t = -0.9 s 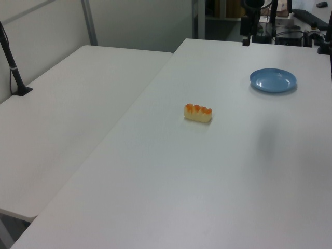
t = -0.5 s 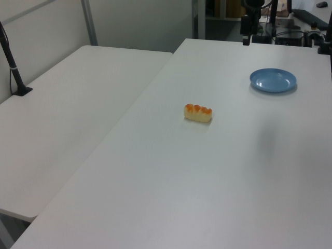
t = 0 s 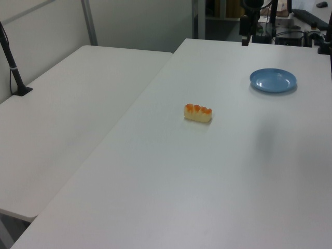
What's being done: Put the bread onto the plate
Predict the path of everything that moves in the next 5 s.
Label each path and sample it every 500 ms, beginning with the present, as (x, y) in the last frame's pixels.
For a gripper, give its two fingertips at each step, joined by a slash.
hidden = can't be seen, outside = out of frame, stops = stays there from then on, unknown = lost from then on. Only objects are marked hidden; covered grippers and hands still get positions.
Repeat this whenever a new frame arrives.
yellow bread loaf: (198, 113) (198, 113) (198, 113) (198, 113) (197, 114) (198, 108) (220, 82) (262, 68) (274, 70) (272, 77) (272, 77)
gripper: (253, 35)/(246, 46) (232, 51)/(226, 62) (211, 80)/(204, 91) (202, 101)/(196, 113) (200, 110)/(195, 121) (198, 110)/(196, 114) (219, 84)/(217, 88) (262, 69)/(262, 72) (274, 70)/(274, 73) (270, 72)/(272, 82) (258, 52)/(257, 61)

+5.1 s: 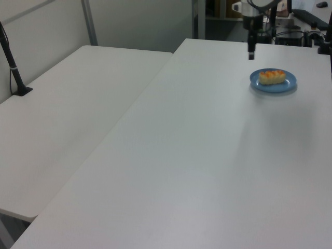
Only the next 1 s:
gripper: (254, 50)/(253, 60) (237, 43)/(230, 54) (249, 34)/(241, 45)

